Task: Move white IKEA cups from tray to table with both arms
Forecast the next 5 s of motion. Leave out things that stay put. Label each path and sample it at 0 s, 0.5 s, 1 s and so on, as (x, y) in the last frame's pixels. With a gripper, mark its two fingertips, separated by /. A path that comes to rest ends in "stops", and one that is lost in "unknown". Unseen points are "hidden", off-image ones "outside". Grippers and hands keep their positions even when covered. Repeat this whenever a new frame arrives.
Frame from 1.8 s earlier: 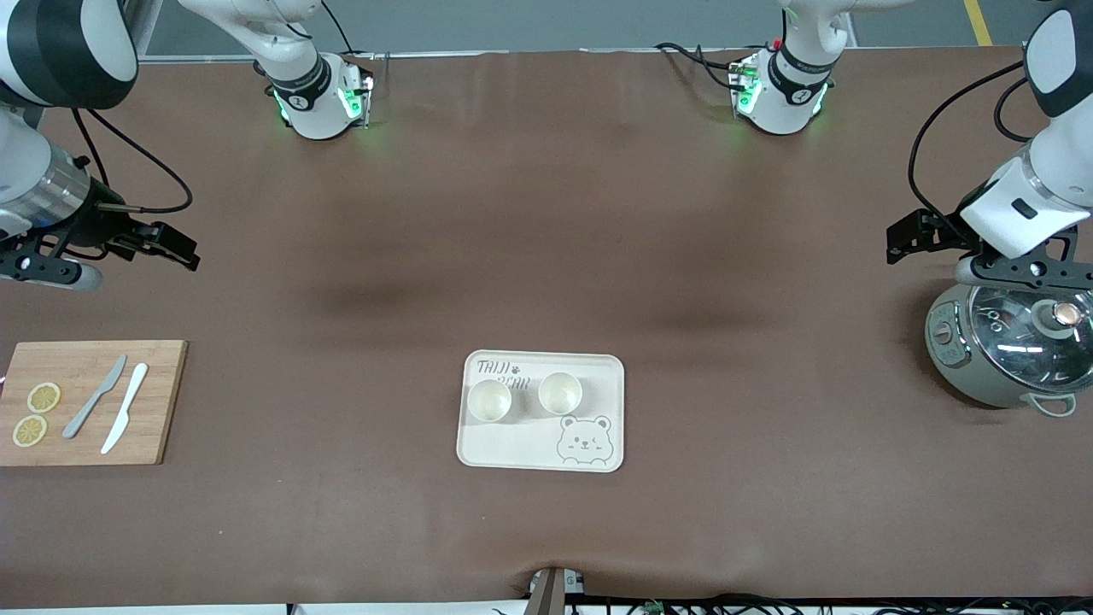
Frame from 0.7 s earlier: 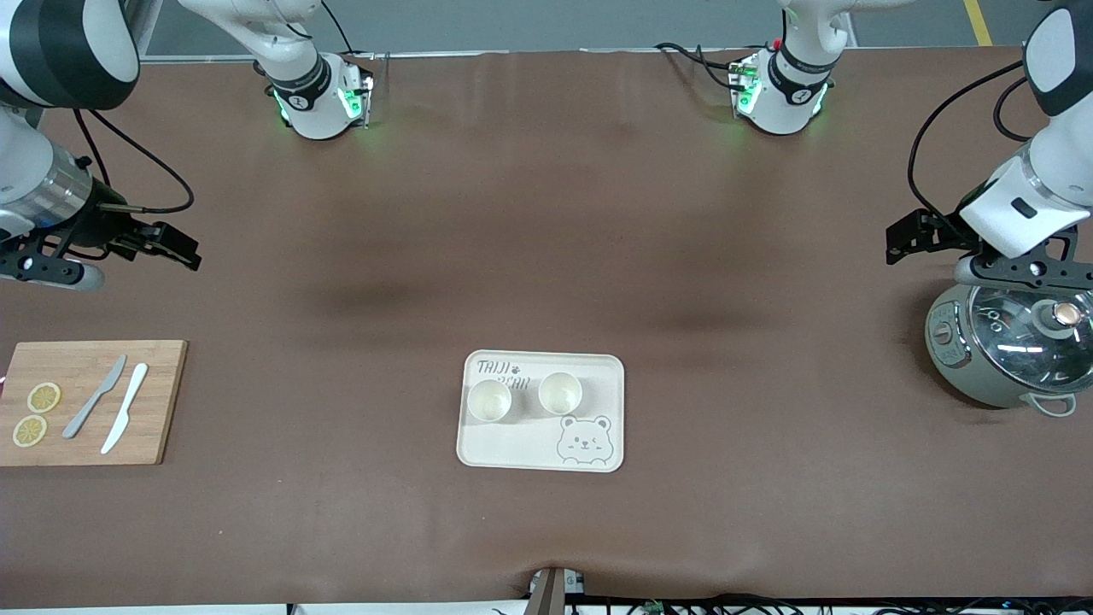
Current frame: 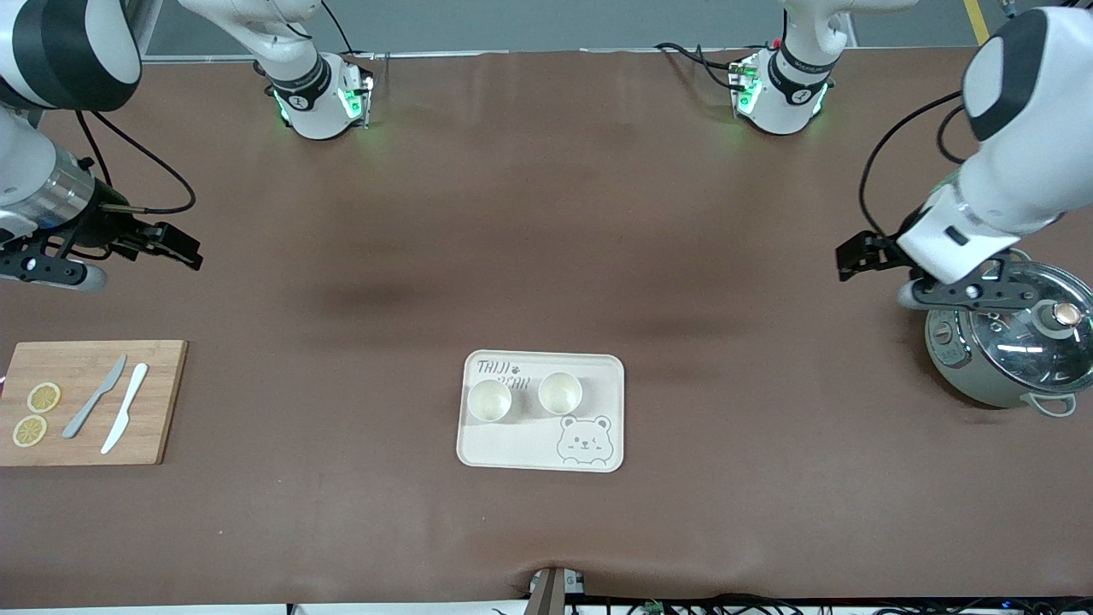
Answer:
robot's left gripper: (842, 275)/(908, 278) (730, 298)/(792, 297) (671, 323)/(730, 322) (618, 350)/(674, 350) (578, 363)/(630, 366) (574, 376)/(625, 379) (565, 387)/(614, 391) stops

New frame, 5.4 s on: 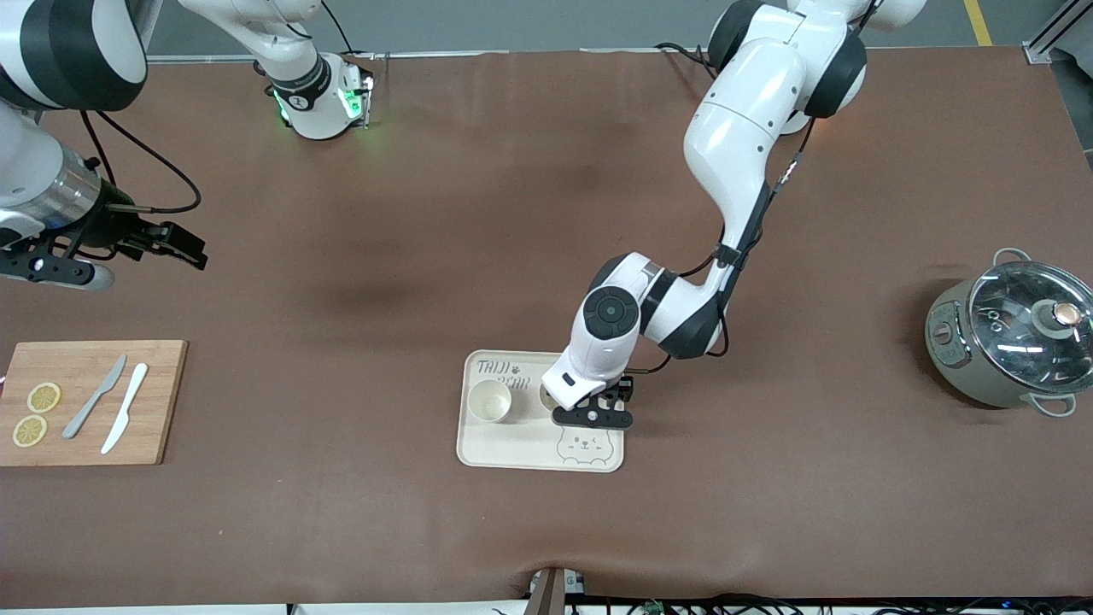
white cup: (560, 393) (562, 393) (564, 393) (566, 390) (589, 378) (636, 359) (679, 346) (708, 338) (739, 335) (755, 323) (761, 311)
robot's left gripper: (565, 396)/(607, 399) (579, 399)/(587, 400) (581, 400)/(583, 400) (579, 399)/(581, 399) (598, 381)/(600, 381) (655, 368)/(657, 369) (702, 351)/(704, 351) (722, 344)/(723, 345) (760, 344)/(762, 344) (770, 331)/(771, 331) (778, 317)/(779, 317)
robot's right gripper: (145, 256)/(203, 264) (145, 256)/(203, 264) (144, 256)/(203, 264) (145, 256)/(203, 264) (144, 257)/(202, 265) (158, 257)/(216, 267) (237, 259)/(291, 276) (350, 285)/(398, 312) (408, 328)/(450, 363) (416, 365)/(454, 399) (423, 375)/(459, 409)

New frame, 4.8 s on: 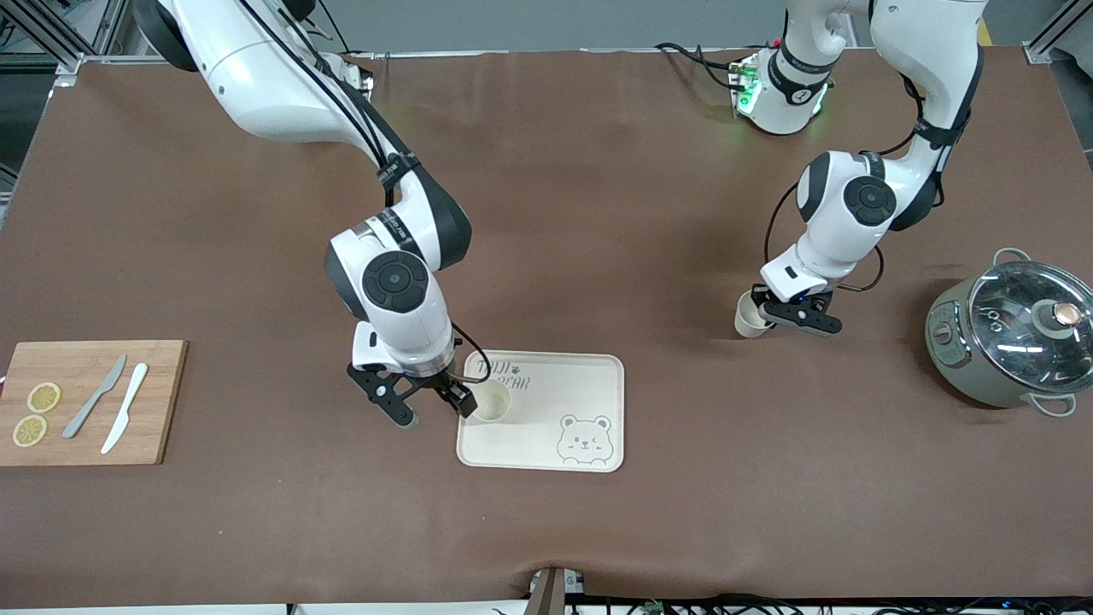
white cup: (490, 400) (490, 400) (490, 400) (490, 400) (490, 400) (490, 400) (489, 396) (487, 395) (487, 395) (473, 380) (440, 347)
robot's left gripper: (771, 321)/(773, 321) (784, 316)/(786, 316) (784, 315)/(786, 315) (782, 315)/(785, 316) (769, 309)/(800, 321) (769, 309)/(803, 322) (778, 307)/(814, 320) (791, 295)/(829, 309) (801, 291)/(849, 305) (823, 297)/(879, 308) (856, 292)/(917, 299)
robot's right gripper: (424, 374)/(460, 408) (427, 379)/(462, 412) (444, 377)/(480, 408) (454, 369)/(490, 398) (455, 369)/(491, 397) (455, 369)/(491, 396) (460, 374)/(485, 394) (472, 384)/(475, 387) (474, 386)/(475, 387) (475, 385)/(477, 387) (469, 356)/(471, 357)

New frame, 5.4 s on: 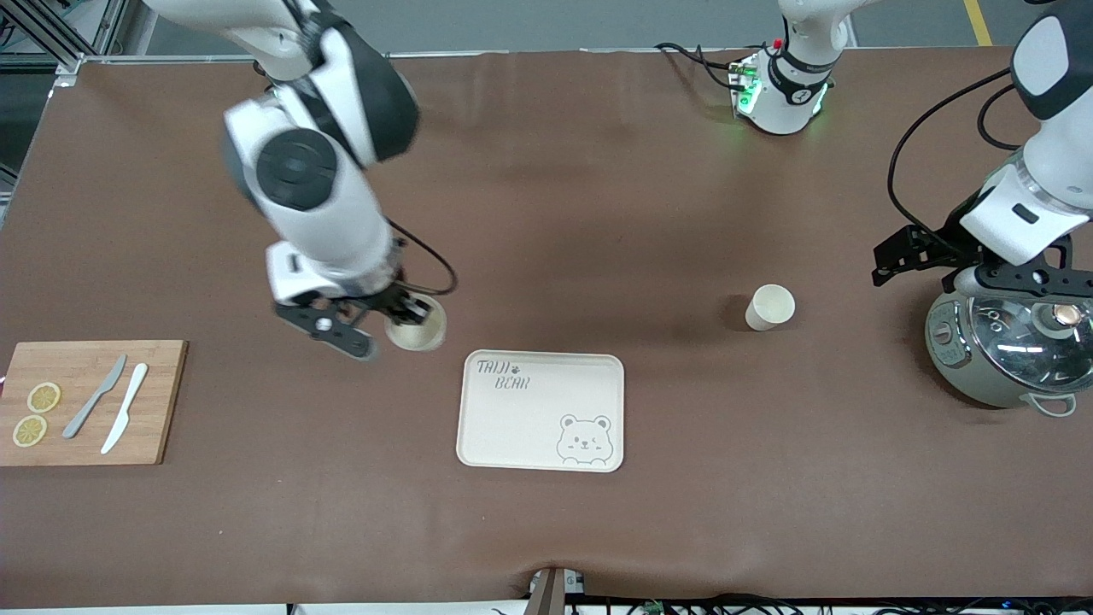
white cup: (417, 323) (289, 303) (175, 286) (180, 297) (209, 319) (240, 345) (266, 368) (272, 375) stops
robot's left gripper: (878, 281)/(943, 287) (885, 273)/(954, 278) (885, 272)/(954, 277) (886, 272)/(955, 277) (898, 271)/(970, 276) (909, 262)/(983, 266) (909, 258)/(984, 262) (909, 257)/(984, 261) (907, 253)/(982, 257) (904, 251)/(977, 255) (887, 247)/(958, 254)
robot's right gripper: (397, 316)/(399, 317) (243, 287)/(245, 287) (156, 288)/(159, 288) (154, 293)/(157, 294) (190, 320)/(192, 320) (226, 349)/(228, 349) (251, 370)/(252, 370) (258, 376)/(260, 377) (261, 378)/(263, 378) (263, 381)/(265, 381) (251, 379)/(275, 381)

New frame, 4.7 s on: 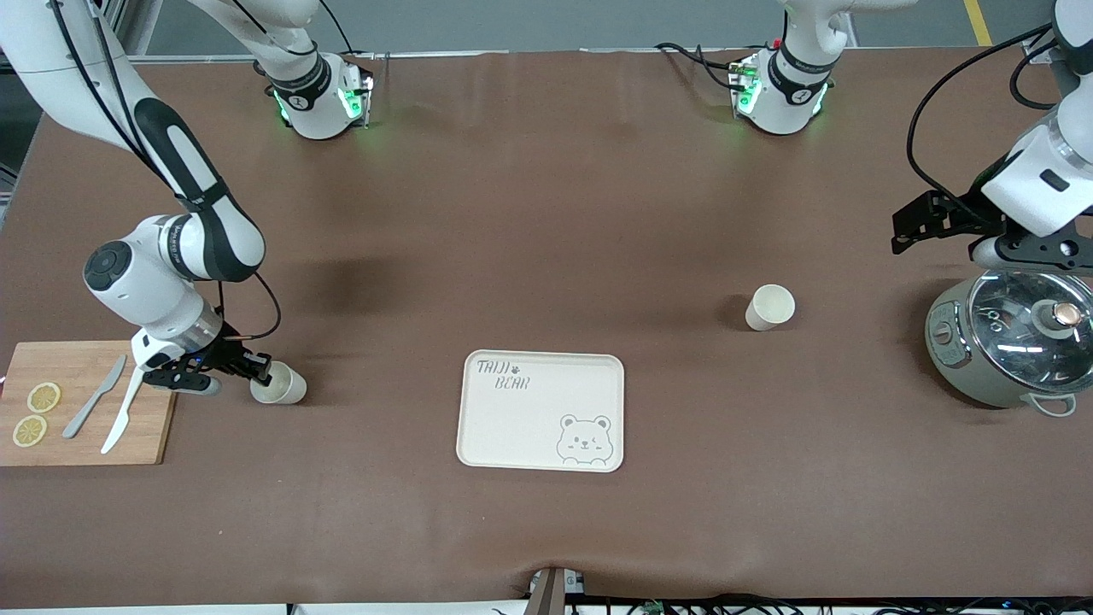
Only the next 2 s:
robot's right gripper: (261, 381)/(267, 381) (242, 377)/(278, 380) (221, 364)/(265, 368) (122, 278)/(181, 281) (85, 256)/(149, 259)

